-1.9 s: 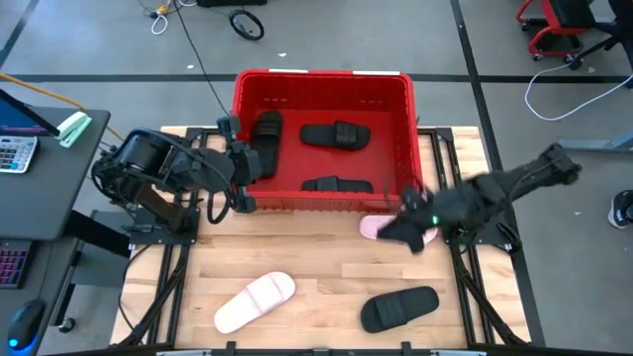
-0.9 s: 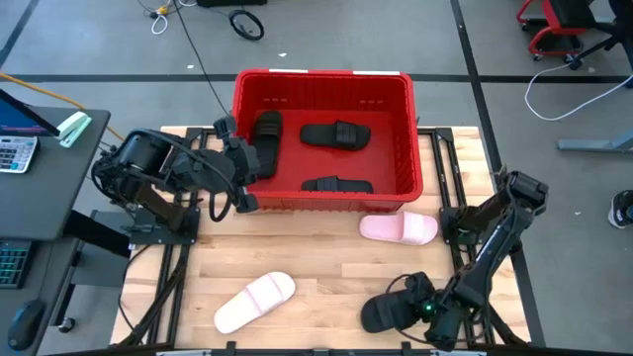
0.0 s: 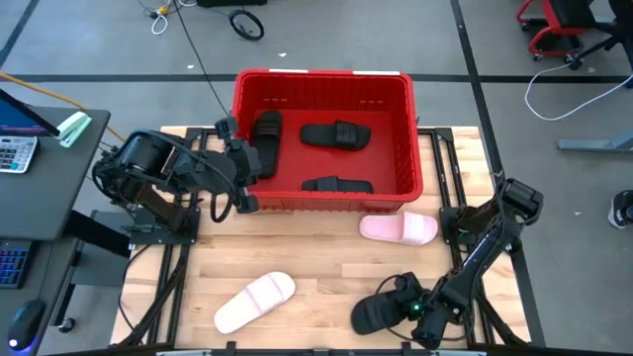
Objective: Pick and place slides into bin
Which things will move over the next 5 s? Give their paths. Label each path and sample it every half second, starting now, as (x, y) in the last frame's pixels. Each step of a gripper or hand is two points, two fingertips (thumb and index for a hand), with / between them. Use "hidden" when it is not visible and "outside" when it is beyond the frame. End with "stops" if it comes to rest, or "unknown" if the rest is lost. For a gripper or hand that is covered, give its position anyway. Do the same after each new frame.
black slide: (390, 310) (381, 292) (372, 274) (363, 211) (354, 139) (342, 156) (351, 161) stops
robot's left gripper: (271, 156)/(272, 162) (270, 156)/(272, 162) (270, 156)/(272, 162) (272, 156)/(273, 161) (278, 152)/(279, 157) (277, 150)/(278, 155) (275, 149)/(277, 158) (274, 149)/(276, 158) (274, 149)/(276, 158) (274, 149)/(276, 159) (270, 191)/(270, 199)
robot's right gripper: (383, 311)/(390, 309) (368, 302)/(372, 301) (358, 291)/(358, 291) (356, 182)/(357, 181) (334, 134)/(335, 134) (328, 151)/(328, 151) (338, 157)/(344, 158) (344, 148)/(351, 149) (366, 133)/(374, 133) (351, 175)/(352, 172) (362, 247)/(365, 238)

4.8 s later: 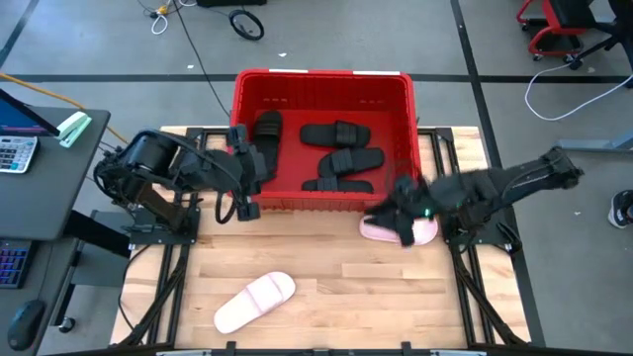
pale pink slide: (255, 302) (255, 302) (255, 302) (256, 301) (259, 298) (267, 290) (267, 293) (268, 290) (275, 241) (281, 192) (285, 169)
robot's left gripper: (276, 167)/(277, 176) (260, 245)/(261, 252) (253, 308)/(258, 316) (254, 306)/(261, 316) (265, 300)/(271, 308) (273, 290)/(279, 297) (276, 295)/(277, 296) (282, 314)/(282, 314) (283, 293)/(284, 293) (289, 210)/(290, 211) (299, 152)/(299, 152)
robot's right gripper: (364, 220)/(364, 212) (348, 283)/(350, 272) (329, 302)/(332, 291) stops

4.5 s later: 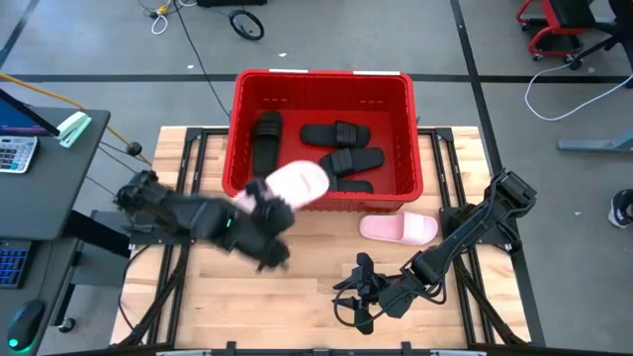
pale pink slide: (281, 192) (285, 169) (290, 147) (292, 135) (292, 137) stops
human hand: outside outside outside outside outside (251, 344)/(247, 328) (235, 343)/(230, 328) outside outside outside outside
robot's left gripper: (289, 210)/(290, 211) (299, 152)/(299, 152) (300, 138)/(300, 138) (301, 144)/(301, 145) (303, 148)/(303, 151) (279, 146)/(281, 155) (264, 127)/(266, 139) (276, 110)/(280, 121) (282, 127)/(287, 139) (292, 135)/(296, 147) (295, 133)/(299, 145)
robot's right gripper: (333, 302)/(334, 289) (333, 302)/(334, 289) (332, 302)/(334, 290) (332, 299)/(335, 288) (333, 299)/(335, 287) (332, 298)/(335, 287) (329, 290)/(332, 279) (339, 294)/(343, 286) (381, 310)/(390, 305) (410, 267)/(421, 264) (410, 242)/(421, 240)

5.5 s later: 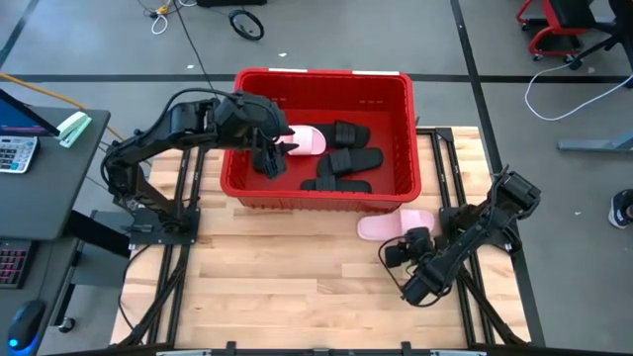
pink slide: (397, 225) (398, 226) (400, 226) (396, 224) (390, 222) (390, 222) (390, 222) (390, 222) (387, 223) (372, 224) (364, 224)
red plastic bin: (322, 139) (322, 139) (322, 139) (322, 139) (321, 137) (321, 137) (321, 137) (321, 137) (319, 137) (311, 134) (311, 134)
robot's right gripper: (399, 239)/(409, 237) (403, 236)/(414, 233) (418, 237)/(429, 234) (405, 238)/(415, 236) (385, 243)/(392, 239) (385, 237)/(393, 233) (402, 239)/(411, 237) (408, 234)/(417, 232) (397, 230)/(406, 229) (383, 233)/(390, 232) (375, 239)/(382, 237)

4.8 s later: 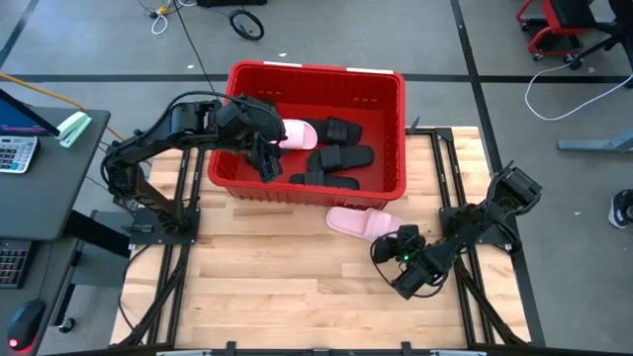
pink slide: (366, 224) (362, 224) (352, 238) (325, 262) (314, 194) (301, 141) (279, 133) (278, 146) (271, 164) (274, 166) (272, 169)
robot's left gripper: (287, 139)/(291, 151) (287, 139)/(291, 151) (287, 139)/(291, 151) (287, 139)/(291, 151) (287, 113)/(290, 121) (282, 103)/(285, 109) (280, 107)/(282, 113) (278, 110)/(280, 116) stops
robot's right gripper: (377, 237)/(384, 236) (373, 238)/(379, 237) (361, 254)/(361, 254) (342, 276)/(342, 276) (332, 222)/(332, 222) (309, 136)/(309, 136) (290, 138)/(290, 138) (287, 156)/(287, 156) (286, 172)/(286, 172) (289, 167)/(289, 166) (282, 172)/(284, 165)

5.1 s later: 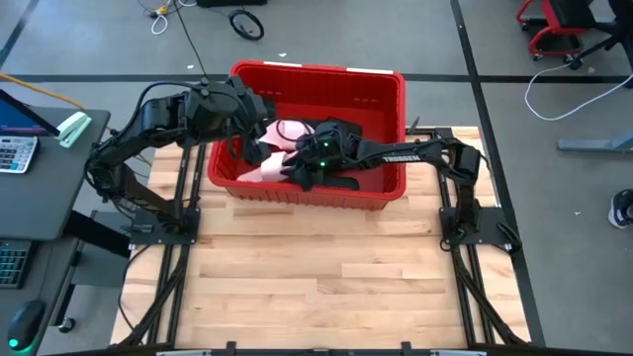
robot's left gripper: (277, 112)/(279, 117) (278, 111)/(280, 116) (276, 114)/(278, 119) (271, 116)/(274, 121) (205, 120)/(208, 124) (203, 148)/(204, 153) (224, 174)/(225, 178) (228, 182)/(228, 187) (237, 188)/(238, 192) stops
robot's right gripper: (280, 172)/(282, 164) (283, 157)/(285, 148) (303, 142)/(306, 132) (351, 146)/(352, 135) (395, 165)/(395, 153) (399, 193)/(398, 182) (392, 208)/(390, 199) (394, 222)/(390, 212) (395, 232)/(390, 221) stops

